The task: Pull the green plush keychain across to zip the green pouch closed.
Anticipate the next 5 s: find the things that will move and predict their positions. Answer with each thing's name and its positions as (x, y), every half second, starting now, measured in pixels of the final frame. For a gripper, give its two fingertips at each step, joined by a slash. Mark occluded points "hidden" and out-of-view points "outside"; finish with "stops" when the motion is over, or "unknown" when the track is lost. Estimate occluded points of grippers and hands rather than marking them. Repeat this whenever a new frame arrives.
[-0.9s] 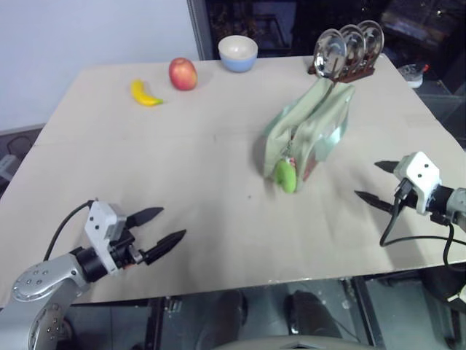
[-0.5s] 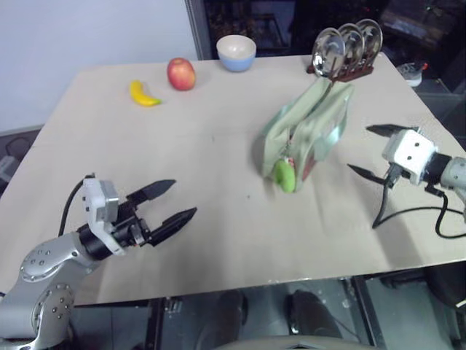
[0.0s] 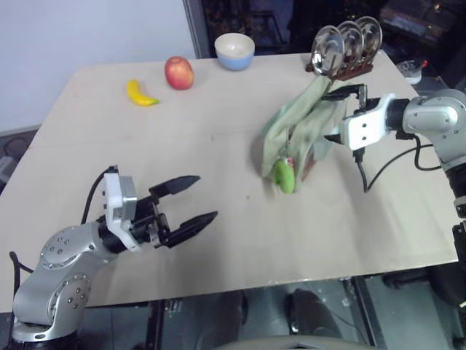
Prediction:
green zipper pouch: (304, 131) (294, 130) (261, 124) (247, 131) (245, 131) (243, 131) (240, 136) (239, 142) (239, 142) (237, 141) (234, 137)
green plush keychain: (285, 175) (278, 165) (214, 139) (189, 152) (190, 153) (190, 155) (171, 141) (171, 149) (166, 134) (152, 90) (210, 103)
left gripper: (201, 177)/(218, 212) (196, 180)/(217, 214) (190, 169)/(216, 198) (181, 170)/(210, 195) (179, 170)/(208, 195) (177, 170)/(206, 195) (139, 161)/(172, 177) (139, 145)/(171, 160) (157, 124)/(172, 138) (149, 82)/(151, 98) (193, 85)/(199, 106)
right gripper: (323, 136)/(320, 98) (315, 120)/(313, 112) (268, 114)/(268, 106) (245, 121)/(245, 108) (252, 122)/(253, 110) (258, 124)/(261, 112) (248, 136)/(255, 126) (247, 143)/(253, 134) (247, 142)/(253, 134) (245, 141)/(251, 133) (242, 139)/(249, 131)

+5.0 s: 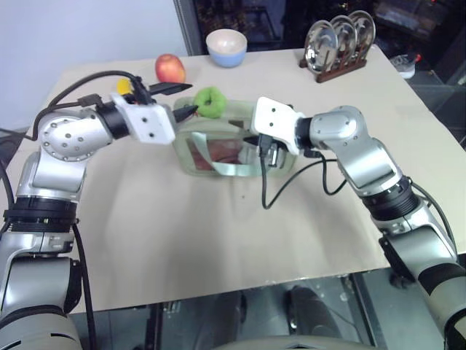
green zipper pouch: (234, 137) (237, 141) (239, 142) (239, 143) (240, 143) (239, 141) (232, 137) (225, 134) (226, 139) (232, 140) (235, 141)
green plush keychain: (210, 103) (209, 105) (210, 104) (207, 102) (203, 104) (211, 105) (256, 107) (301, 109) (313, 140) (300, 148) (296, 148)
left gripper: (193, 85)/(199, 106) (172, 146)/(182, 157) (189, 154)/(194, 157) (193, 154)/(197, 156) (193, 155)/(197, 157) (193, 154)/(197, 157) (185, 153)/(189, 155) (178, 151)/(182, 153) (173, 151)/(181, 155) (166, 153)/(185, 162) (157, 165)/(178, 175)
right gripper: (242, 139)/(249, 131) (245, 140)/(252, 132) (248, 144)/(254, 132) (231, 114)/(237, 82) (216, 114)/(218, 75) (213, 115)/(214, 93) (255, 115)/(258, 100) (298, 115)/(301, 107) (310, 145)/(317, 135) (308, 160)/(325, 139) (317, 181)/(336, 155)

